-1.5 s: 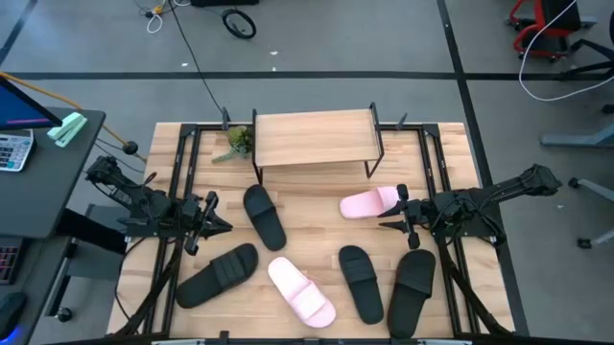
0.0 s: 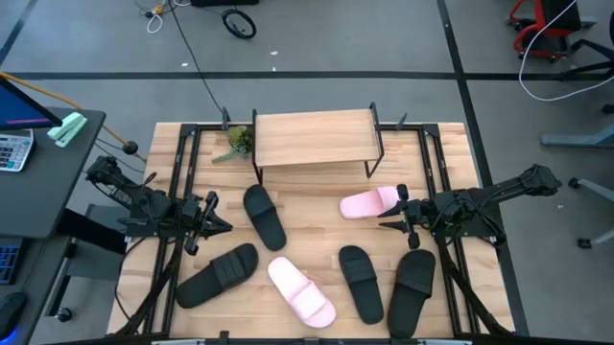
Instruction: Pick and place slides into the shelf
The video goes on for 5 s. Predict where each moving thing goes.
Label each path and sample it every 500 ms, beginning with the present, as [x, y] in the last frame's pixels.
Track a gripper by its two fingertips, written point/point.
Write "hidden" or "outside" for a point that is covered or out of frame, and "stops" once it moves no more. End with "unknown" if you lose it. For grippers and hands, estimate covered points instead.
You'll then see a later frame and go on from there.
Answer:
robot's left gripper: [232, 228]/[231, 230] [232, 228]/[231, 230] [232, 226]/[231, 228] [225, 199]/[225, 201] [220, 172]/[222, 179] [219, 160]/[224, 173] [229, 167]/[232, 178] [240, 173]/[243, 185] [252, 183]/[255, 193] [262, 192]/[265, 201] [268, 205]/[270, 214]
robot's right gripper: [379, 225]/[377, 218] [379, 225]/[377, 218] [379, 225]/[377, 218] [379, 225]/[377, 218] [379, 223]/[377, 216] [379, 223]/[377, 216] [384, 214]/[383, 206] [386, 201]/[386, 191] [346, 204]/[348, 192] [364, 195]/[371, 186] [361, 195]/[368, 186]

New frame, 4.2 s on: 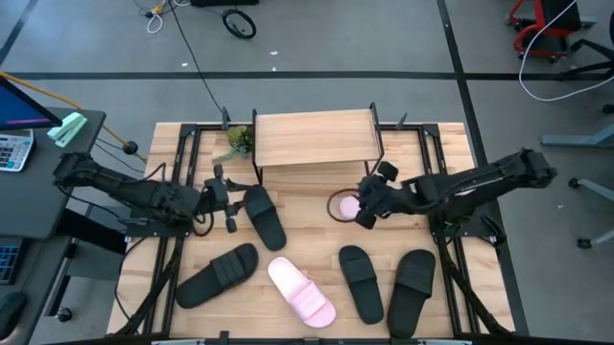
small black slide: [265, 218] [265, 218] [265, 218] [272, 201] [278, 184] [285, 168] [282, 149] [280, 133] [278, 130] [276, 129] [273, 128]
robot's left gripper: [257, 187]/[259, 197] [267, 199]/[269, 208] [265, 207]/[267, 215] [261, 198]/[265, 208] [286, 215]/[286, 216] [292, 148]/[293, 148] [284, 110]/[284, 110] [286, 115]/[286, 116] [280, 112]/[280, 112] stops
robot's right gripper: [354, 196]/[359, 185] [363, 195]/[370, 186] [359, 195]/[366, 187] [359, 195]/[366, 187] [359, 193]/[366, 185] [360, 189]/[367, 181] stops

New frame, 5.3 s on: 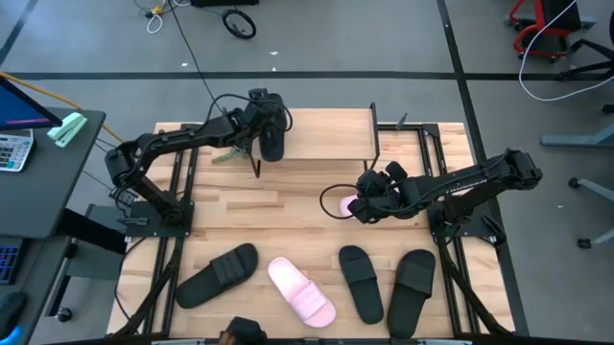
large black slide: [218, 275] [218, 275] [218, 275] [218, 275] [218, 275] [218, 275] [219, 274] [223, 272] [227, 270] [230, 269] [232, 269]
robot's left gripper: [276, 109]/[276, 110] [272, 110]/[272, 112] [271, 107]/[274, 117] [278, 114]/[281, 127] [258, 193]/[259, 206] [218, 259]/[215, 272] [214, 267]/[213, 278] [222, 258]/[221, 269] [233, 253]/[232, 264] [234, 260]/[232, 268] [233, 265]/[229, 276]
robot's right gripper: [360, 185]/[367, 177] [360, 185]/[367, 177] [360, 185]/[367, 177] [359, 184]/[367, 177] [361, 187]/[369, 179] [365, 194]/[372, 186] stops

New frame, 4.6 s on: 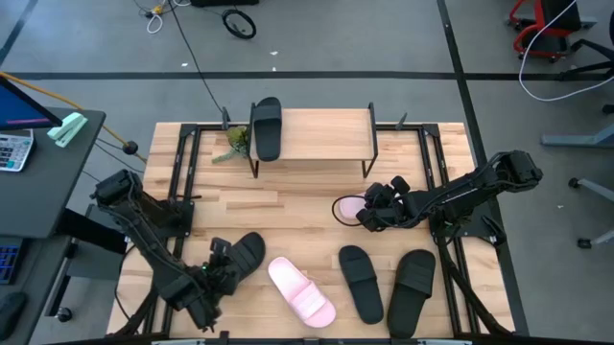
large black slide: [231, 268] [232, 269] [236, 269] [281, 248] [307, 142] [303, 124] [300, 127] [298, 129] stops
robot's left gripper: [234, 262]/[233, 270] [233, 262]/[229, 274] [242, 256]/[242, 257] [281, 215]/[282, 217] [300, 117]/[300, 118] [297, 103]/[297, 103] [292, 105]/[292, 106] [290, 103]/[293, 112] [292, 106]/[298, 119] [288, 106]/[294, 118] [278, 107]/[283, 118]

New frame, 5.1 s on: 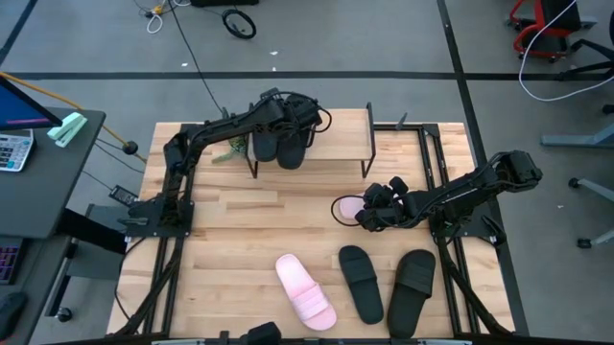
small black slide: [361, 284] [361, 284] [361, 284] [361, 284] [361, 284] [361, 284] [360, 275] [351, 246] [346, 198] [350, 138] [355, 131]
robot's left gripper: [277, 107]/[282, 118] [281, 107]/[287, 119] [299, 133]/[304, 146] [299, 191]/[300, 204] [299, 187]/[300, 200] [298, 177]/[300, 187] [298, 177]/[300, 186] [290, 185]/[291, 191] [279, 194]/[280, 198] [276, 211]/[276, 213] [275, 217]/[275, 218]
robot's right gripper: [365, 197]/[371, 190] [364, 197]/[371, 190] [360, 201]/[366, 194] [350, 263]/[350, 253] [368, 294]/[365, 283] [360, 284]/[357, 275] [359, 267]/[358, 259] [349, 263]/[349, 262] [352, 170]/[352, 169] [350, 126]/[350, 126] [353, 118]/[353, 118]

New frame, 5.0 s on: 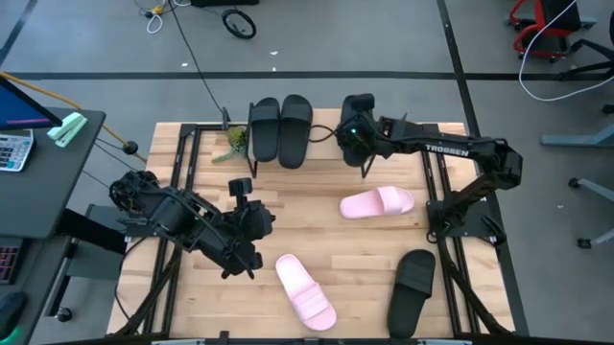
small black slide: [355, 131] [356, 130] [358, 129] [357, 130] [356, 130] [344, 136] [349, 133] [354, 129] stops
robot's right gripper: [353, 118]/[353, 118] [352, 119]/[352, 117] [355, 121]/[356, 115] [348, 125]/[349, 116] [347, 120]/[348, 117] [337, 125]/[337, 125] [348, 121]/[348, 121] [352, 118]/[352, 118] [349, 121]/[349, 121] stops

